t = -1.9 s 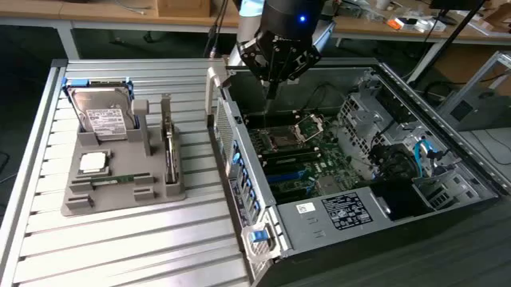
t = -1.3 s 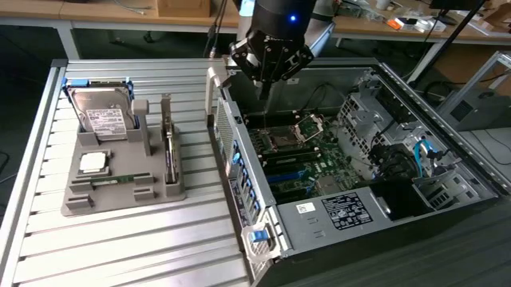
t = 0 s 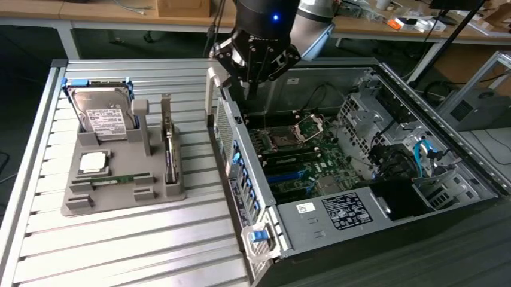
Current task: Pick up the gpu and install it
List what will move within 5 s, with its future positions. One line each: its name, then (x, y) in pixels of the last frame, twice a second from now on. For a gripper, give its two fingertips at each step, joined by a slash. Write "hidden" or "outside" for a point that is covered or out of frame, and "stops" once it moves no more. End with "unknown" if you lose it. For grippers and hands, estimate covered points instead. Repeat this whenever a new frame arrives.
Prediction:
gripper: (249, 96)/(249, 96) (243, 96)/(243, 96) (237, 97)/(237, 97) (233, 97)/(232, 97) (228, 97)/(228, 97) (224, 97)/(223, 97) (219, 98)/(219, 98) (215, 98)/(215, 98) (212, 98)/(211, 98) (207, 98)/(206, 98) (202, 99)/(201, 99)

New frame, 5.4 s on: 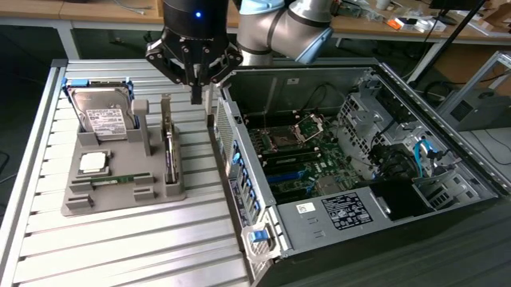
gripper: (197, 99)/(196, 99) (192, 99)/(191, 99) (187, 100)/(187, 100) (181, 100)/(181, 100) (177, 100)/(177, 100) (174, 101)/(174, 101) (172, 101)/(172, 101) (171, 101)/(171, 101) (171, 101)/(171, 101) (171, 101)/(171, 101) (178, 101)/(164, 101)

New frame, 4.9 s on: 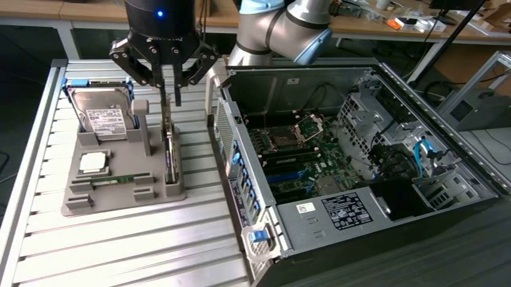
gripper: (177, 101)/(165, 101) (183, 100)/(159, 101) (188, 99)/(154, 100) (188, 100)/(154, 100) (188, 101)/(153, 102) (188, 102)/(154, 103) stops

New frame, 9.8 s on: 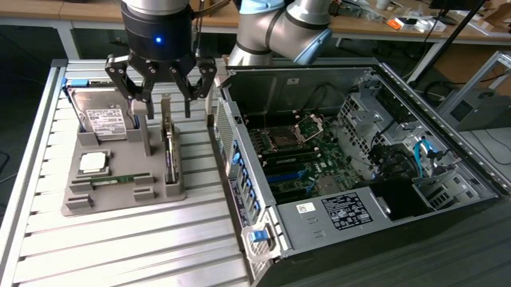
gripper: (185, 113)/(153, 114) (185, 113)/(152, 114) (185, 114)/(152, 115) (184, 115)/(152, 116) (184, 115)/(151, 116) (183, 116)/(151, 117) (183, 117)/(151, 118) (183, 118)/(150, 119) (183, 120)/(151, 121) stops

